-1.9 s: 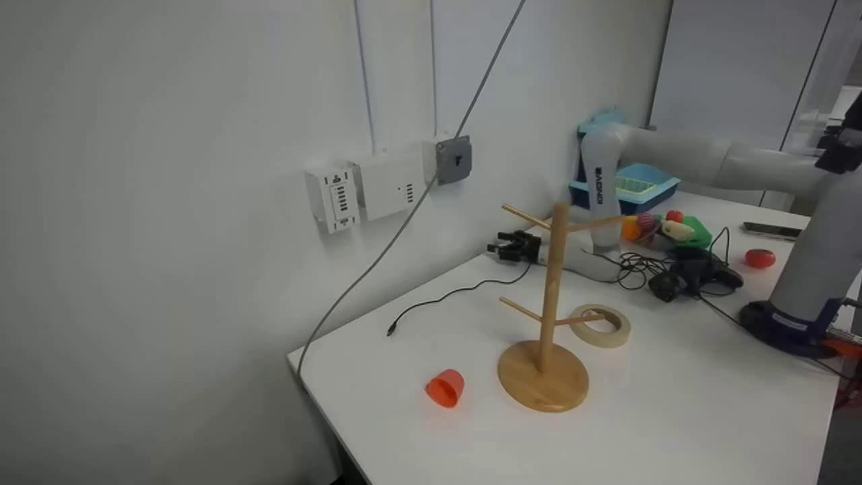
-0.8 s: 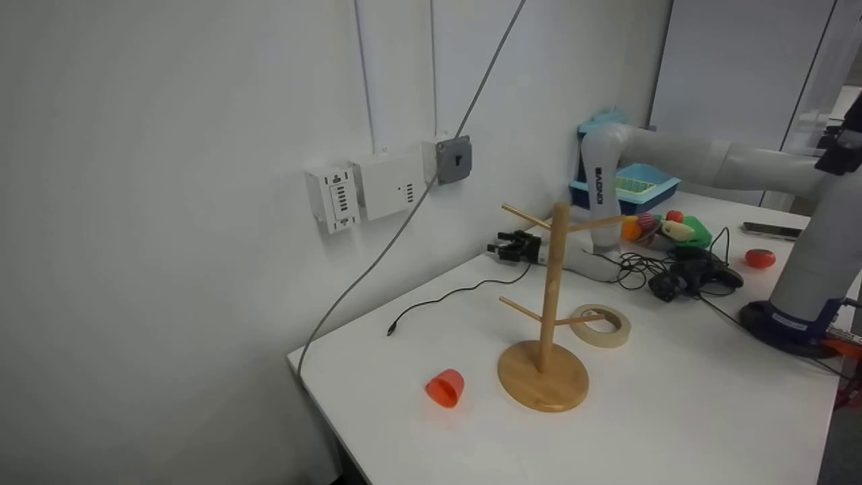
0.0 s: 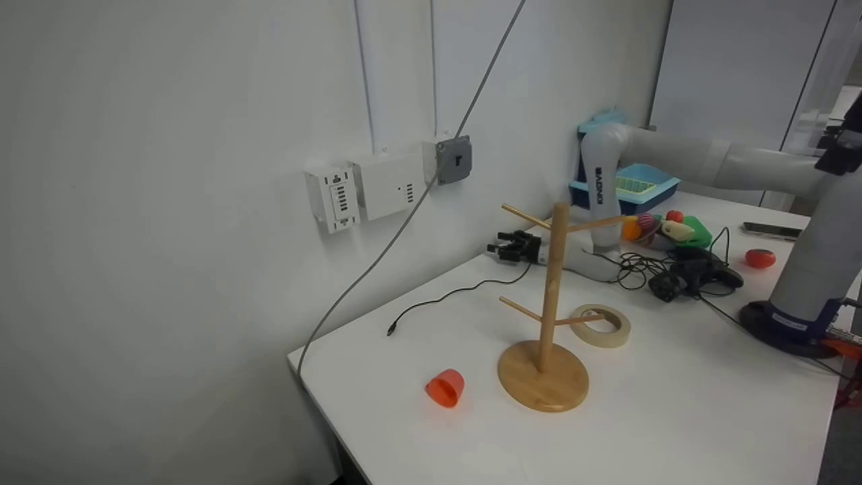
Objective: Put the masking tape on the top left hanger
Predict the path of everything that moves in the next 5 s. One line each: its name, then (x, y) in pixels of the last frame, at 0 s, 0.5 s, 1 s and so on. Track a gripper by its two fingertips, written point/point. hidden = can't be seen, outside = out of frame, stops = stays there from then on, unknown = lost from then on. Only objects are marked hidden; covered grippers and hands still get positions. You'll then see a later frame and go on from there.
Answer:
gripper: (841, 167)/(829, 170) (841, 168)/(829, 172) (817, 176)/(796, 183) (772, 185)/(743, 193) (739, 186)/(708, 194) (728, 202)/(695, 214) (697, 240)/(664, 254) (687, 244)/(654, 258) (695, 261)/(662, 277) (690, 273)/(654, 288) (678, 284)/(641, 296)

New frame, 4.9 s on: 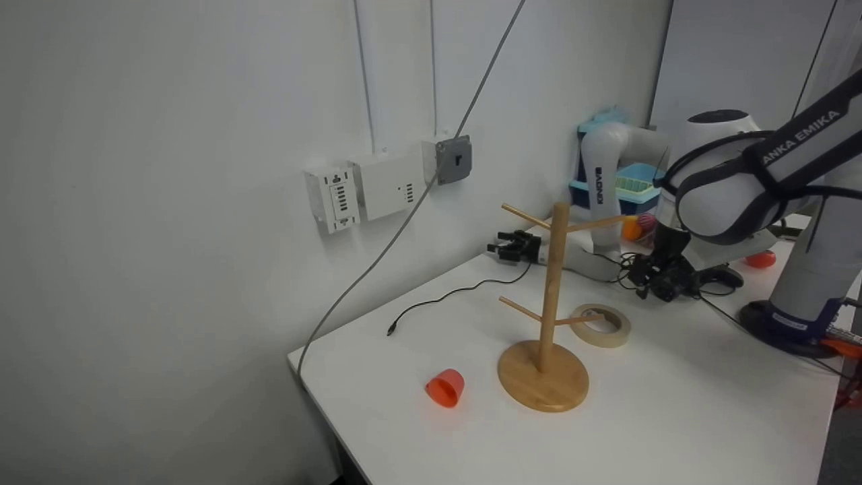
masking tape roll: (601, 325) (601, 325) (601, 325) (601, 325) (601, 325) (601, 324) (605, 321) (611, 303) (636, 277) (663, 256) (690, 225)
gripper: (680, 283)/(643, 295) (670, 292)/(633, 303) (657, 302)/(619, 311) (650, 304)/(613, 312) (649, 309)/(612, 317) (642, 315)/(614, 321) (630, 316)/(620, 318) (635, 298)/(626, 300) (659, 270)/(649, 273) (687, 246)/(677, 250) (713, 214)/(704, 219)

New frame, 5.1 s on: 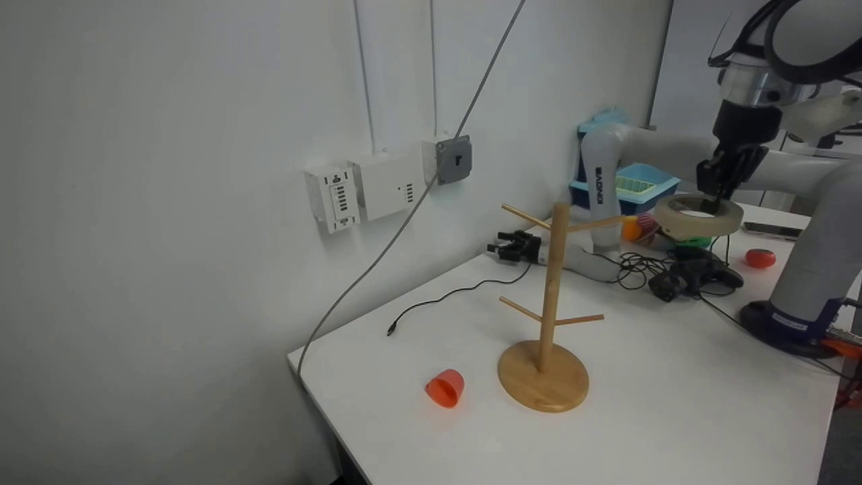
masking tape roll: (698, 216) (698, 212) (684, 223) (685, 208) (684, 192) (678, 188) (666, 203) (653, 221) (639, 227) (582, 244) (578, 245)
gripper: (718, 206)/(709, 210) (714, 205)/(707, 209) (698, 215)/(691, 219) (701, 197)/(694, 201) (698, 181)/(692, 185) (686, 179)/(681, 181) (677, 200)/(671, 203) (661, 216)/(655, 219) (647, 222)/(641, 224) (651, 225)/(636, 232) (662, 221)/(640, 232)

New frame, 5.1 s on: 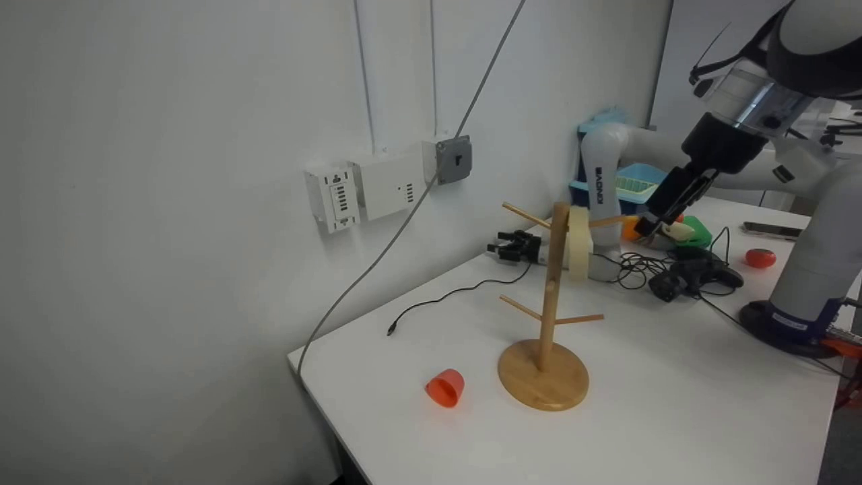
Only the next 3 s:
gripper: (664, 221)/(643, 232) (681, 205)/(661, 218) (689, 192)/(671, 204) (690, 186)/(674, 200) (700, 182)/(685, 195) stops

